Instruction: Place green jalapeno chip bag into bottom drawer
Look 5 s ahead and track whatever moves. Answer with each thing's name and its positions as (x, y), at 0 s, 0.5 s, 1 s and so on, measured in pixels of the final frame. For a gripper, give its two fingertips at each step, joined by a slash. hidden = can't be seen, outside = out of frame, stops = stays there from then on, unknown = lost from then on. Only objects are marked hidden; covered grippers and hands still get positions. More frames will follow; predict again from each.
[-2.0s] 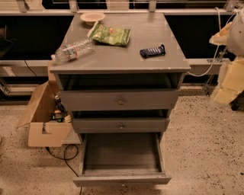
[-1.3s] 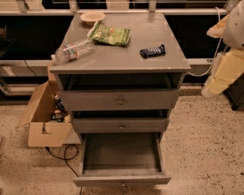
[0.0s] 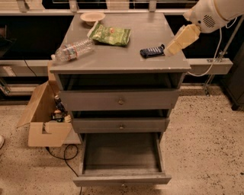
robot gripper: (166, 54)/(168, 46) (162, 51)/(164, 44) (156, 44)/(157, 39) (145, 42)/(147, 37) (135, 41)/(137, 37) (125, 40)/(127, 35) (114, 42)/(116, 37) (111, 43)/(112, 36) (108, 45)/(109, 35) (107, 45)/(109, 33) (108, 41)/(110, 31)

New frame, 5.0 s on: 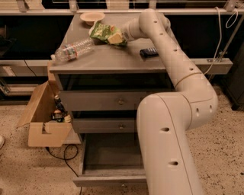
green jalapeno chip bag: (109, 34) (114, 26) (119, 17) (122, 11) (120, 11) (124, 11) (135, 10) (127, 42) (124, 51) (114, 77) (101, 113)
robot gripper: (108, 41)/(110, 31) (114, 30)/(117, 22) (121, 20)/(123, 13) (124, 13)/(127, 6) (122, 12)/(125, 6) (126, 12)/(129, 5) (137, 11)/(141, 2) (130, 44)/(135, 35) (128, 52)/(132, 43) (118, 78)/(122, 69) (106, 113)/(110, 105)

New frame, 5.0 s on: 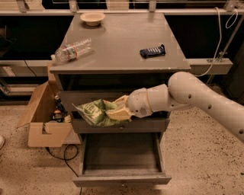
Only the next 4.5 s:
green jalapeno chip bag: (101, 113) (101, 118) (100, 134) (108, 140) (109, 143) (112, 146) (125, 149) (130, 151) (134, 156) (136, 160)
robot gripper: (106, 113)/(110, 105) (105, 118)/(109, 110) (103, 133)/(106, 124) (110, 139)/(113, 132) (111, 142)/(114, 136) (115, 145)/(117, 139) (126, 149)/(128, 144) (130, 150)/(132, 145) (130, 152)/(132, 147) (130, 153)/(132, 149)

